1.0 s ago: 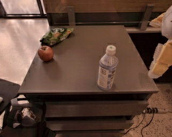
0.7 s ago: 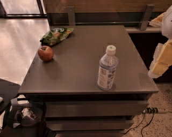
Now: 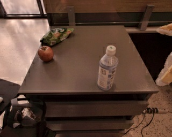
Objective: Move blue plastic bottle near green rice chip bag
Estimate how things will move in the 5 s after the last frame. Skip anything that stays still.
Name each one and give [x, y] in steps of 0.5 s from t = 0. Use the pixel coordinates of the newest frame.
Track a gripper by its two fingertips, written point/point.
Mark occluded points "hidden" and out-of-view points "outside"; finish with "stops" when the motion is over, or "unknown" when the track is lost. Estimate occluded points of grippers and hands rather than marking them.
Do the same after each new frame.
clear blue plastic bottle: [108, 69] [108, 69] [108, 69] [108, 69] [108, 69] [108, 69] [108, 68] [108, 68] [107, 65] [106, 65] [106, 64]
robot gripper with yellow fingers: [158, 83]/[157, 31] [151, 97]/[154, 45] [138, 98]/[144, 48] [127, 92]/[134, 45] [118, 85]/[126, 44] [111, 79]/[120, 44] [107, 75]/[115, 47] [103, 71]/[111, 51] [101, 67]/[107, 55] [100, 66]/[106, 54] [100, 65]/[105, 53]

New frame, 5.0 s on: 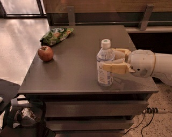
clear blue plastic bottle: [106, 64] [113, 43] [112, 22] [102, 17] [91, 16] [82, 18] [77, 19] [76, 21] [75, 24] [77, 25] [78, 26]
robot gripper with yellow fingers: [100, 65]/[105, 53] [107, 44]/[113, 34] [107, 21]/[112, 13] [97, 15]/[102, 9] [86, 14]/[91, 8] [77, 16]/[82, 10] [72, 17]/[77, 12] [71, 21]/[76, 15] [70, 23]/[75, 17] [72, 25]/[77, 19] [74, 26]/[79, 20]

